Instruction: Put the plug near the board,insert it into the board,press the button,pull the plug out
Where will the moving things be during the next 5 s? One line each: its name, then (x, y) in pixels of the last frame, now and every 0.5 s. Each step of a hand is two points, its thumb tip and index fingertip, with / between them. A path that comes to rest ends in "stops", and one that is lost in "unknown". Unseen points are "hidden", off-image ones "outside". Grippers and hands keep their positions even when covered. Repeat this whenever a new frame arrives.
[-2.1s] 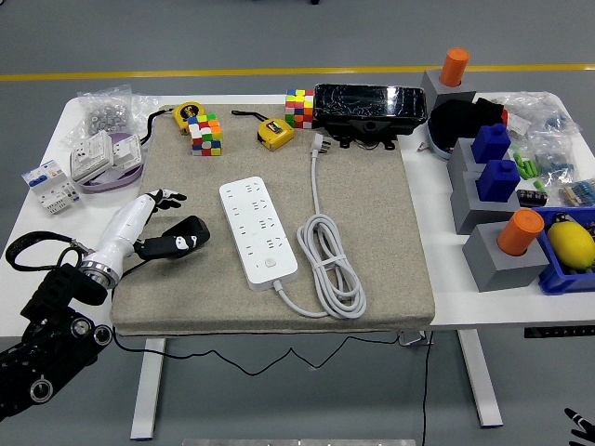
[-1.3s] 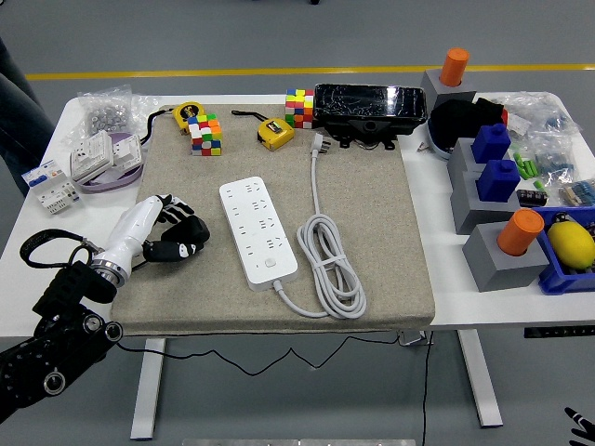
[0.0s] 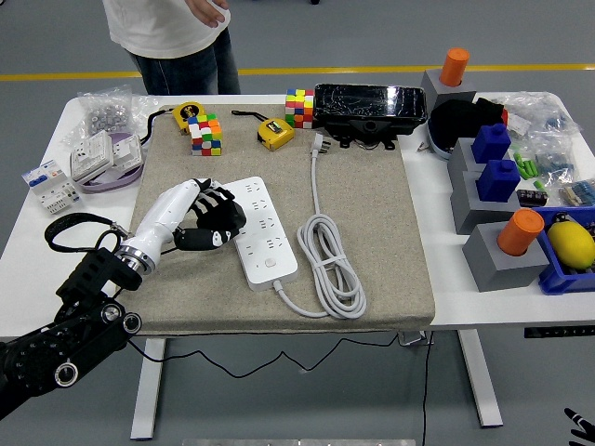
black power adapter plug: (221, 220) (227, 226) (225, 228) (223, 229) (222, 232) (222, 234) (222, 234) (223, 232) (226, 227) (227, 230) (224, 237)
left robot hand: (237, 233)/(234, 197) (243, 238)/(241, 204) (241, 239)/(239, 206) (238, 240)/(236, 208) (237, 242)/(235, 209) (242, 238)/(235, 198) (247, 242)/(231, 200) (249, 258)/(233, 220) (260, 253)/(246, 214) (268, 251)/(255, 211) (275, 251)/(263, 209)
human hand on the left: (227, 7)/(223, 21) (238, 127)/(226, 158) (256, 149)/(238, 185) (260, 160)/(263, 188) (260, 160)/(264, 188) (260, 160)/(263, 188) (259, 160)/(263, 188) (259, 160)/(264, 188) (260, 160)/(266, 188) (264, 170)/(253, 192) (269, 188)/(231, 199)

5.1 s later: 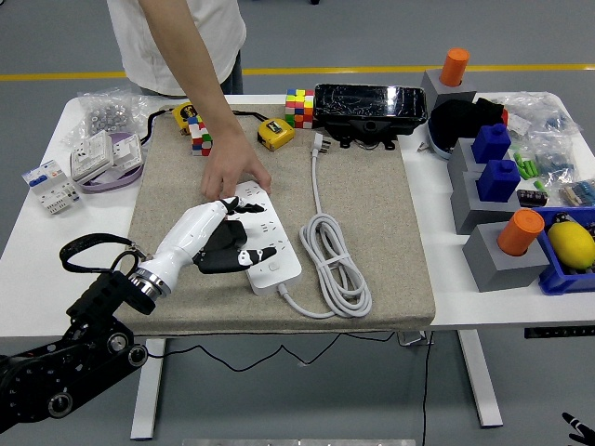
left robot hand: (276, 251)/(264, 209) (267, 245)/(254, 203) (248, 268)/(233, 225) (258, 267)/(243, 223) (271, 257)/(258, 216) (280, 255)/(266, 214) (288, 256)/(276, 216) (298, 263)/(288, 223) (291, 290)/(288, 252) (281, 305)/(282, 267) (276, 304)/(278, 264)
human hand on the left: (270, 191)/(227, 201) (261, 185)/(213, 212) (266, 185)/(227, 217) (269, 189)/(228, 215) (268, 189)/(229, 211) (268, 189)/(229, 210) (267, 189)/(229, 212) (267, 188)/(229, 213) (257, 183)/(225, 215) (248, 192)/(233, 225) (244, 214)/(250, 242)
human hand on the right: outside outside (294, 14)/(301, 20) (297, 24)/(303, 30) (297, 30)/(305, 33) (297, 30)/(305, 34) (298, 31)/(306, 34) (299, 31)/(306, 34) (304, 26)/(310, 32) (283, 74)/(293, 86) (244, 159)/(262, 180)

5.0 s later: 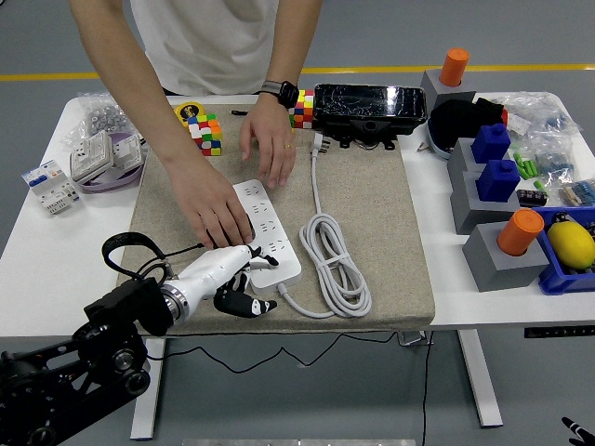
left robot hand: (276, 304)/(278, 264) (273, 306)/(275, 267) (280, 287)/(278, 250) (283, 266)/(277, 238) (283, 269)/(278, 243) (284, 274)/(279, 248) (282, 294)/(276, 269) (283, 290)/(277, 259) (282, 295)/(277, 262) stops
human hand on the left: (244, 214)/(250, 242) (245, 214)/(252, 242) (257, 205)/(265, 232) (252, 203)/(258, 228) (249, 203)/(254, 229) (247, 201)/(252, 228) (189, 137)/(177, 153) (105, 63)/(89, 77) (116, 34)/(98, 41) (116, 28)/(99, 34) (122, 33)/(105, 39)
human hand on the right: (244, 159)/(262, 180) (232, 190)/(262, 224) (232, 196)/(262, 226) (232, 196)/(261, 225) (232, 195)/(261, 225) (233, 190)/(263, 227) (238, 186)/(274, 203) stops

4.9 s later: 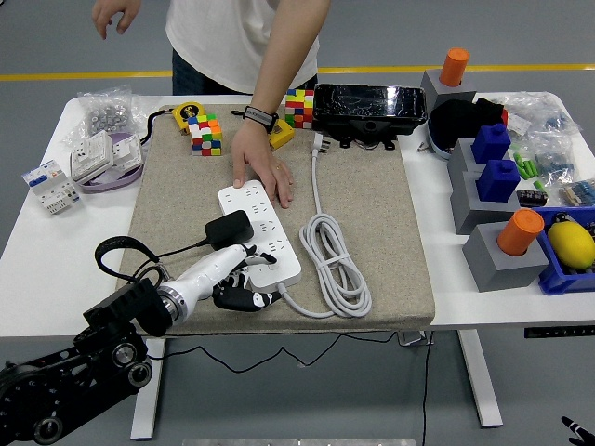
black power adapter plug: (230, 230) (230, 230) (230, 230) (230, 230) (230, 230) (230, 230) (230, 228) (216, 227) (200, 235) (192, 240) (189, 240)
left robot hand: (281, 295)/(276, 261) (280, 298)/(276, 264) (286, 282)/(282, 249) (282, 244)/(273, 211) (259, 231)/(244, 190) (252, 239)/(237, 200) (249, 237)/(241, 209) (234, 236)/(227, 205) (218, 243)/(209, 212) (213, 249)/(201, 210) (202, 234)/(183, 193)
human hand on the left: (121, 32)/(104, 38) (125, 35)/(110, 42) (131, 37)/(116, 43) (135, 37)/(123, 43) (121, 27)/(112, 34) (99, 16)/(91, 26) (108, 24)/(99, 33) (110, 15)/(101, 25) outside outside outside
human hand on the right: (238, 187)/(272, 201) (238, 187)/(272, 201) (238, 186)/(272, 201) (235, 182)/(259, 197) (229, 173)/(240, 194) (226, 167)/(240, 196) (226, 167)/(239, 196) (226, 159)/(242, 195) (182, 81)/(194, 106) outside outside

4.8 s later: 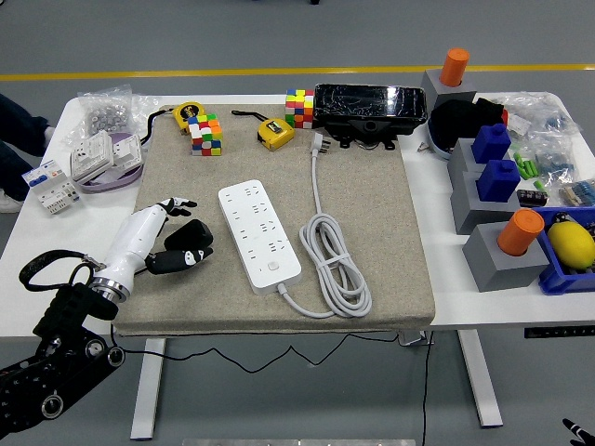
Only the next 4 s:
left robot hand: (212, 251)/(197, 204) (188, 210)/(163, 175) (159, 189)/(140, 170) (153, 187)/(136, 172) (156, 186)/(140, 172) (160, 187)/(144, 173) (163, 190)/(147, 176) (164, 190)/(149, 176) (167, 187)/(152, 173)

